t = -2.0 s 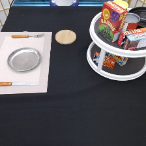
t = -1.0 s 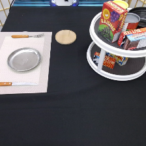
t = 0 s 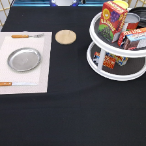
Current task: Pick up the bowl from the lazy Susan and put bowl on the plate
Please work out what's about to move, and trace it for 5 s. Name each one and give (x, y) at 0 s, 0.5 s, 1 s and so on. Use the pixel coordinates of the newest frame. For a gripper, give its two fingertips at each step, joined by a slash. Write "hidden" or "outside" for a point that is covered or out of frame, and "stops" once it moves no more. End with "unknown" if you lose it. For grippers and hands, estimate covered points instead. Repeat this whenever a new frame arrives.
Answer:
black bowl: (141, 17) (141, 17) (141, 17) (141, 17) (141, 17) (140, 17) (138, 14) (132, 13) (130, 12) stops
red raisins box: (112, 22) (112, 22) (112, 22) (112, 22) (112, 22) (114, 23) (121, 26) (132, 29) (136, 30) stops
green parmesan canister: (118, 15) (118, 15) (118, 15) (118, 15) (118, 15) (117, 16) (118, 19) (121, 22) (123, 23) stops
red tin can: (130, 23) (130, 23) (130, 23) (130, 23) (130, 23) (131, 24) (136, 24) hidden hidden hidden hidden
red butter box: (104, 60) (104, 60) (104, 60) (104, 60) (104, 60) (106, 61) (113, 64) (121, 66) (125, 66) stops
yellow and blue pineapple can: hidden hidden hidden hidden hidden hidden (101, 43) (99, 46) (98, 48) stops
gripper: (86, 3)/outside (89, 7)/(106, 0) (89, 14)/(105, 5) (88, 21)/(102, 11) (87, 28)/(101, 19) (87, 31)/(101, 22) (85, 36)/(99, 28) (87, 43)/(102, 35) (86, 42)/(101, 34) (83, 28)/(100, 18) (87, 19)/(103, 10)

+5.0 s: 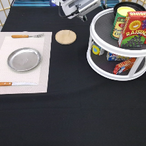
black bowl: (130, 12) (130, 12) (128, 12) (125, 13) (123, 13) (122, 13) (119, 14) (115, 16) stops
red raisins box: (136, 30) (136, 30) (138, 30) (140, 30) (143, 30) (143, 30) (144, 32) (145, 36) stops
green parmesan canister: (123, 23) (123, 23) (124, 24) (126, 25) (129, 25) (129, 25) (132, 26) (136, 26) stops
red tin can: hidden hidden hidden hidden (144, 20) (144, 20) (143, 18) (141, 16) stops
red butter box: (125, 66) (125, 66) (127, 66) (130, 65) (133, 65) (134, 65) (137, 63) (140, 61) stops
yellow and blue pineapple can: (98, 48) (98, 48) (98, 49) (99, 51) (99, 53) (99, 54) (102, 56) (106, 59) stops
gripper: (87, 19)/(103, 10) (85, 27)/(100, 20) (84, 29)/(99, 22) (81, 32)/(97, 26) (81, 33)/(97, 28) (81, 33)/(97, 28) (81, 35)/(97, 31) (83, 40)/(100, 36) (83, 33)/(102, 28) (84, 7)/(106, 2) outside

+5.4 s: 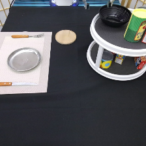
black bowl: (115, 16) (114, 15) (113, 15) (112, 14) (107, 12) (89, 8) (66, 11) (47, 14) (29, 23) (21, 35) (22, 42)
green parmesan canister: (136, 26) (136, 25) (136, 24) (137, 24) (140, 25) stops
red tin can: (141, 16) (141, 16) (141, 15) (140, 15) (139, 14) stops
red butter box: (140, 61) (140, 60) (140, 60) (141, 59) (141, 57) stops
yellow and blue pineapple can: (106, 60) (107, 60) (107, 60) (108, 61) (111, 62) stops
gripper: (89, 8)/(107, 6) (89, 15)/(105, 13) (92, 16)/(102, 15) (96, 15)/(97, 15) (95, 6)/(95, 6) (75, 2)/(75, 2) (53, 6)/(53, 6) (33, 9)/(33, 10) (15, 18)/(16, 18) (11, 27)/(11, 27) (15, 32)/(15, 32)

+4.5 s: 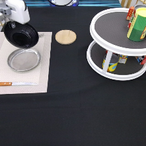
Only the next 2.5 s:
black bowl: (21, 35) (22, 42) (21, 46) (19, 50) (21, 53) (23, 55)
gripper: (11, 27)/(11, 27) (15, 32)/(15, 32) (19, 37)/(19, 37) (20, 41)/(20, 41) (23, 47)/(23, 47) (25, 46)/(25, 47)

